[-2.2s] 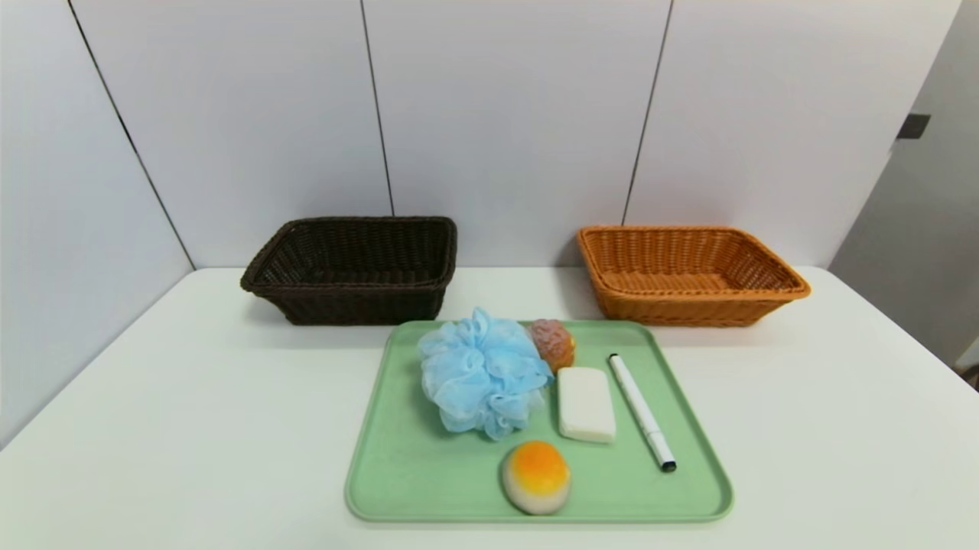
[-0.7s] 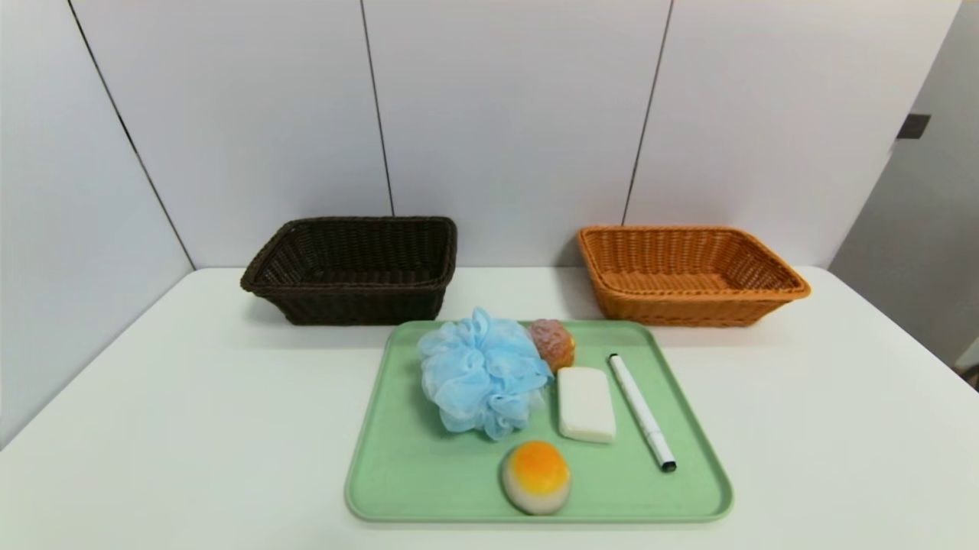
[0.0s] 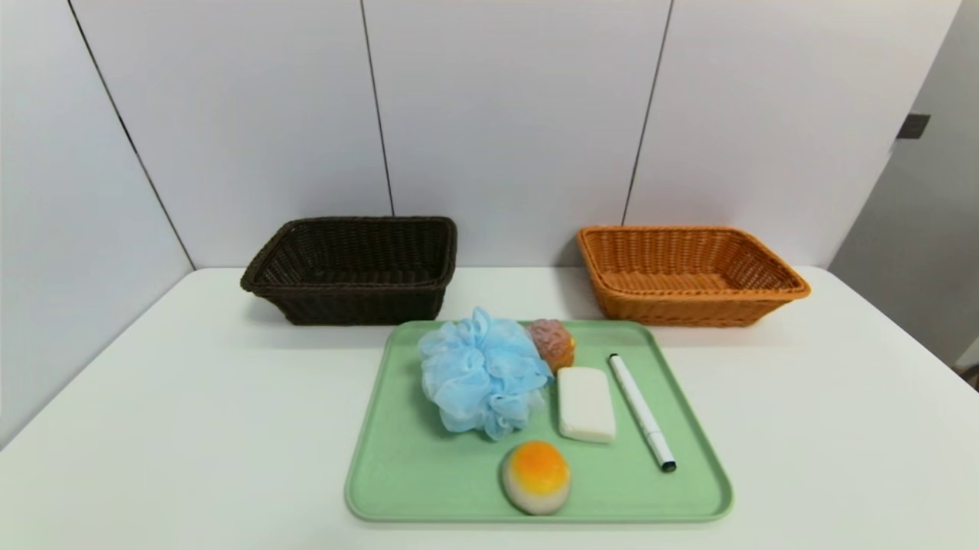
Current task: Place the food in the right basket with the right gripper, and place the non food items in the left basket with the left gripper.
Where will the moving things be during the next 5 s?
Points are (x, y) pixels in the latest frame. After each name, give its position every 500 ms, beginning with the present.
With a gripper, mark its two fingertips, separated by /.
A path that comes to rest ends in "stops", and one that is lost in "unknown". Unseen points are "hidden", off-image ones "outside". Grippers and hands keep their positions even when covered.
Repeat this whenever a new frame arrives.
robot's left gripper: outside outside (5, 442)/(112, 444) (64, 359)/(164, 354) (154, 345)/(240, 347) (275, 340)/(354, 351) (395, 340)/(481, 353) (437, 353)/(521, 373) (430, 359)/(509, 383) (449, 356)/(524, 378) (457, 364)/(529, 385)
robot's right gripper: outside outside (952, 411)/outside (877, 329)/(971, 325) (811, 301)/(874, 298) (786, 310)/(834, 302) (775, 311)/(823, 303) (770, 318)/(818, 310) (769, 324)/(817, 317) (772, 334)/(819, 326) (769, 335)/(814, 325)

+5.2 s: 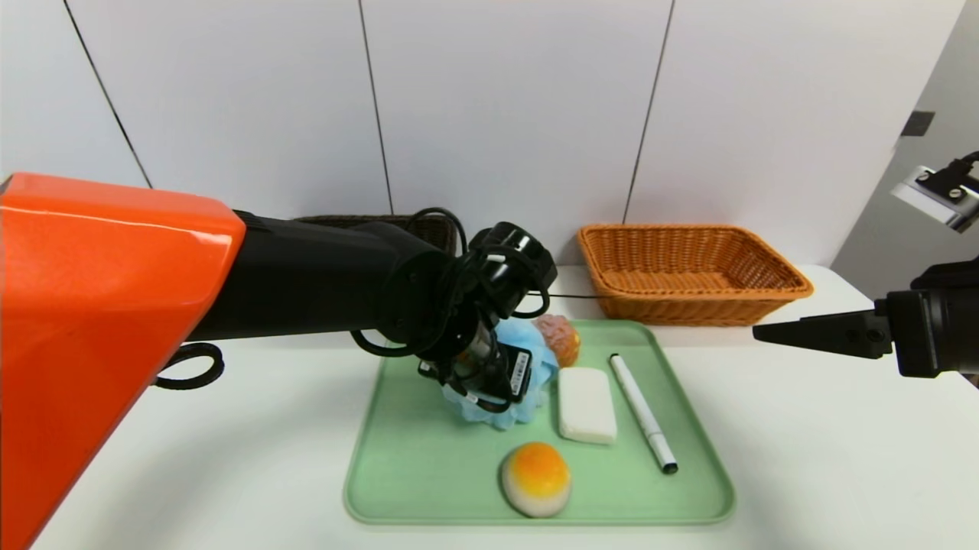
blue bath pouf: (493, 370) (465, 320) (438, 270) (393, 211) (320, 172) (313, 223) (316, 254) stops
robot's left gripper: (463, 370)/(519, 386) (469, 380)/(484, 384) (432, 352)/(449, 356) (363, 241)/(380, 244) (294, 193)/(308, 195) (296, 245)/(312, 246) (281, 242)/(330, 245) (236, 175)/(308, 177) (216, 233)/(305, 233) (210, 300)/(305, 314) (198, 310)/(296, 323)
robot's right gripper: (769, 337)/(815, 327) (770, 341)/(816, 331) (771, 342)/(817, 331) (772, 339)/(818, 328) (770, 325)/(816, 315) (767, 325)/(813, 314) (766, 327)/(812, 317) (768, 327)/(814, 316) (760, 328)/(802, 309) (687, 377)/(715, 327) (582, 427)/(618, 362)

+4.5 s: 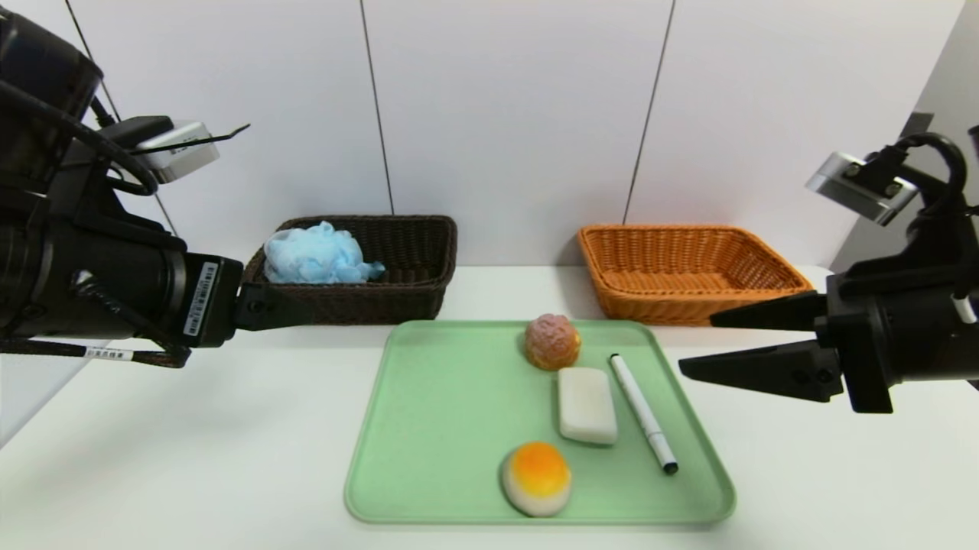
white bun with orange top: (535, 477) (535, 477) (535, 477) (535, 477) (535, 477) (534, 479) (545, 442) (571, 349) (623, 263) (684, 227) (658, 244)
robot's left gripper: (211, 299)/(306, 312) (199, 310)/(296, 323) (198, 316)/(296, 328) (199, 321)/(297, 334) (200, 325)/(297, 338) (202, 325)/(300, 337) (202, 325)/(299, 337) (191, 321)/(290, 333) stops
robot's right gripper: (693, 370)/(723, 323) (587, 424)/(622, 360) (525, 458)/(568, 384) (527, 498)/(561, 412) (528, 515)/(559, 424) (535, 500)/(551, 449) (544, 472)/(545, 470) (550, 386)/(551, 384) (642, 228)/(643, 227) (697, 223)/(698, 223) (670, 242)/(671, 242)

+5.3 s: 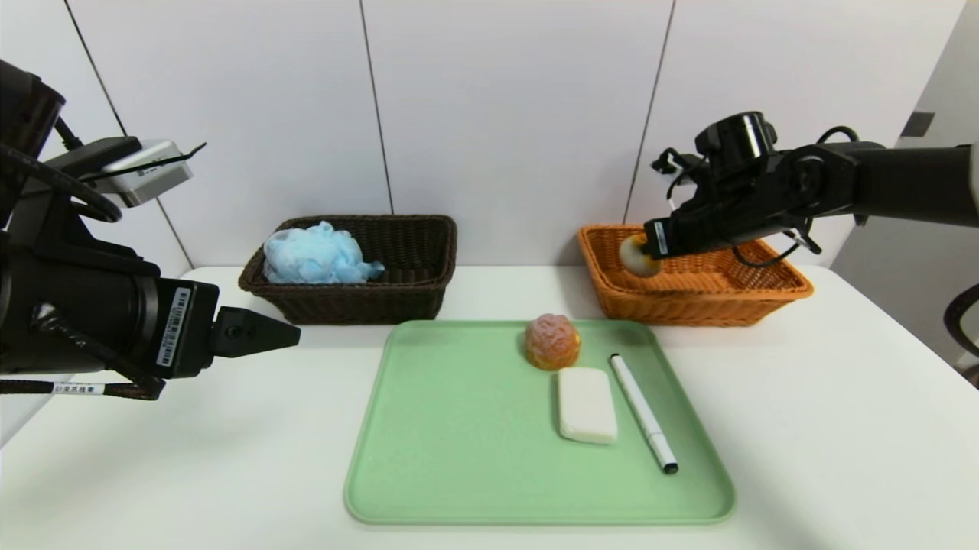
white bun with orange top: (641, 255) (644, 263) (647, 271) (649, 277) (649, 277) (649, 277) (649, 277) hidden hidden hidden (649, 277)
robot's left gripper: (192, 322)/(291, 333) (195, 323)/(294, 333) (191, 321)/(291, 330) (176, 317)/(277, 324) (241, 293)/(335, 303) (352, 297)/(440, 312) (436, 324)/(524, 333) (490, 349)/(577, 364) (521, 369)/(607, 387) (534, 371)/(618, 394) (540, 380)/(621, 405)
robot's right gripper: (652, 250)/(653, 250) (630, 262)/(659, 257) (639, 241)/(684, 234) (682, 220)/(741, 213) (795, 285)/(866, 268) (886, 370)/(955, 339) (892, 379)/(960, 350) (881, 399)/(950, 370) (875, 417)/(945, 389) (856, 413)/(927, 387) (856, 420)/(928, 394)

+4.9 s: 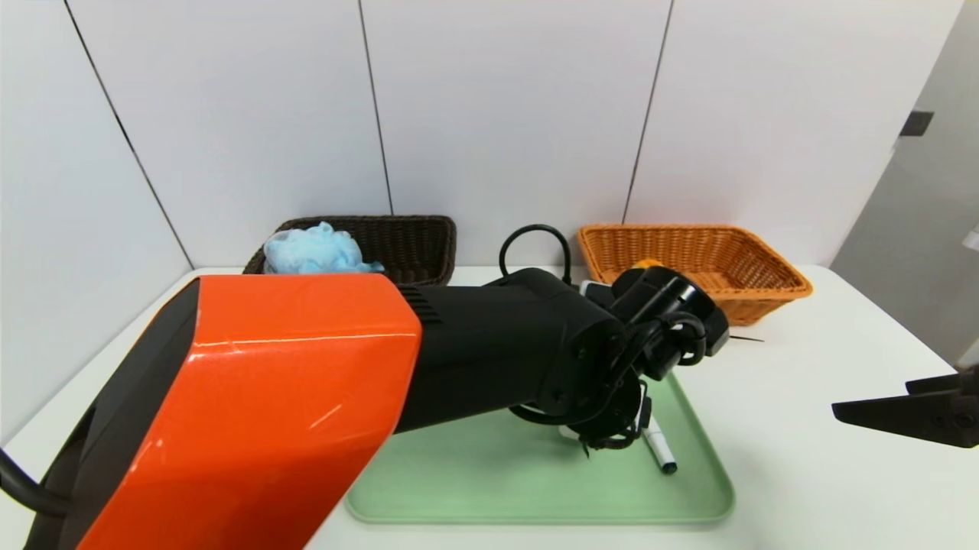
robot's left gripper: (539, 380)/(621, 404) (539, 388)/(619, 413) (539, 393)/(618, 419) (555, 399)/(600, 414) (548, 391)/(594, 406) (516, 358)/(569, 373) (448, 286)/(502, 293) (384, 224)/(429, 226) (388, 229)/(425, 231) (382, 249)/(416, 250) (385, 264)/(417, 266)
robot's right gripper: (856, 420)/(928, 394) (856, 420)/(928, 394) (856, 420)/(928, 394) (858, 420)/(929, 394) (861, 420)/(932, 393) (865, 417)/(935, 390) (864, 418)/(934, 389) (863, 422)/(932, 393) (862, 427)/(932, 398) (861, 436)/(931, 406) (861, 441)/(931, 412)

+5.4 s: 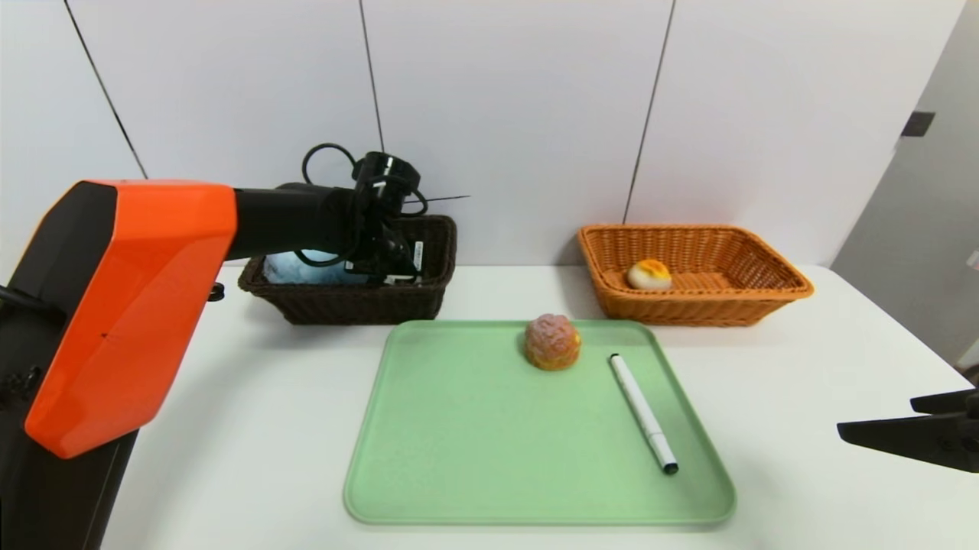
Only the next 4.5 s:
robot's left gripper: (378, 263)/(423, 265) (355, 225)/(413, 226) (318, 203)/(391, 201) (313, 220)/(399, 208) (319, 279)/(413, 274) (298, 308)/(403, 310) (308, 326)/(412, 337) (315, 335)/(419, 350) stops
robot's right gripper: (863, 441)/(933, 411) (866, 439)/(937, 410) (876, 440)/(946, 409) (884, 439)/(953, 407) (862, 426)/(925, 387) (738, 405)/(795, 360) (626, 367)/(694, 336) (551, 355)/(618, 330) (527, 349)/(590, 328) (530, 354)/(574, 339)

